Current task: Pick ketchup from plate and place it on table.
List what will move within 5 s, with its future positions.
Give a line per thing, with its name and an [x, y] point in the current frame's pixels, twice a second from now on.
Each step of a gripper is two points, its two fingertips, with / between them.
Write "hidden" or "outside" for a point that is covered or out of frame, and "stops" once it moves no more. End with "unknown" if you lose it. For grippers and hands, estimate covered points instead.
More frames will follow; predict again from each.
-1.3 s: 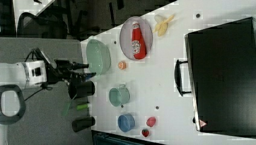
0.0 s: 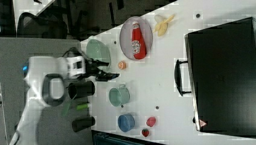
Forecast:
red ketchup bottle: [138, 42] [138, 42] [138, 42] [138, 41] [137, 40] [137, 39] [132, 43] [125, 54] [117, 65] [121, 73] [136, 77]
black robot gripper: [109, 64]/[119, 75] [120, 57]/[128, 63] [131, 50]/[136, 52] [135, 47]/[141, 48] [138, 45]/[144, 45] [140, 44]/[145, 44] [135, 48]/[141, 49] [127, 61]/[133, 61] [118, 74]/[126, 74] [121, 82]/[128, 82] [133, 86]/[140, 85]

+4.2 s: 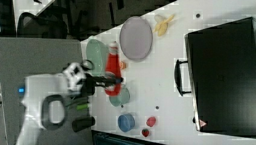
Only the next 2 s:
red ketchup bottle: [113, 70] [128, 75] [144, 79] [157, 82] [157, 82]
black robot gripper: [114, 80]/[122, 80] [127, 84]/[134, 83] [139, 87]/[145, 87] [145, 89]/[151, 89] [110, 77]/[123, 88]

